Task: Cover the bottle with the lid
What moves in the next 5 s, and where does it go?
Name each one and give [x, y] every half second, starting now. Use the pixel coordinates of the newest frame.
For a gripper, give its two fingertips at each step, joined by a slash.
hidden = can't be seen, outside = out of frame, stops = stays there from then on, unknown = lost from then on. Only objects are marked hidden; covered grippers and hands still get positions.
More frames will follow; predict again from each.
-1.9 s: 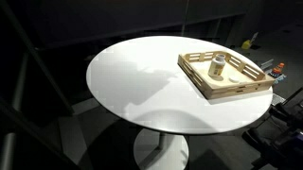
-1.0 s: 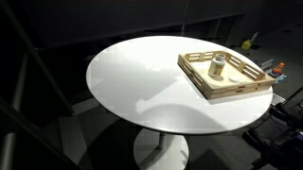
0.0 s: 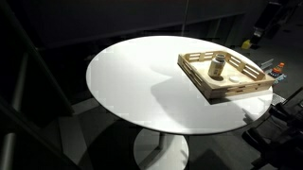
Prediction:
white round lid: [234, 79] [234, 79] [234, 79] [234, 79] [234, 79] [234, 79] [231, 77] [229, 74] [229, 64] [229, 54] [228, 46]
gripper: [268, 39]/[254, 44] [266, 47]/[252, 51] [264, 50]/[249, 54] [250, 62]/[237, 67] [239, 70]/[228, 75] [237, 75]/[227, 81] [232, 77]/[226, 80] [229, 74]/[225, 77] [233, 63]/[228, 65] [233, 49]/[228, 51] [229, 47]/[224, 49]

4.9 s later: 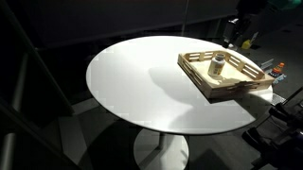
white round lid: [229, 45] [224, 49] [220, 52] [218, 53] [218, 52] [218, 52] [218, 52] stops
gripper: [230, 46]/[225, 48] [224, 50]/[219, 51] [220, 52]/[215, 54] [218, 53]/[213, 54] [217, 53]/[212, 54] [218, 51]/[213, 53] [220, 51]/[215, 53] stops

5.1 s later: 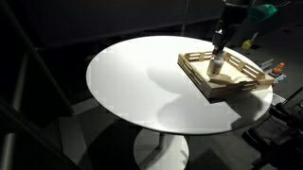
gripper: [219, 52]/[215, 55] [218, 52]/[214, 55] [218, 53]/[214, 55] [218, 53]/[213, 55] [217, 53]/[213, 55] [217, 55]/[213, 57] [218, 55]/[214, 57] [219, 54]/[215, 57] [224, 47]/[216, 53] [242, 38]/[230, 43] [279, 20]/[263, 24]

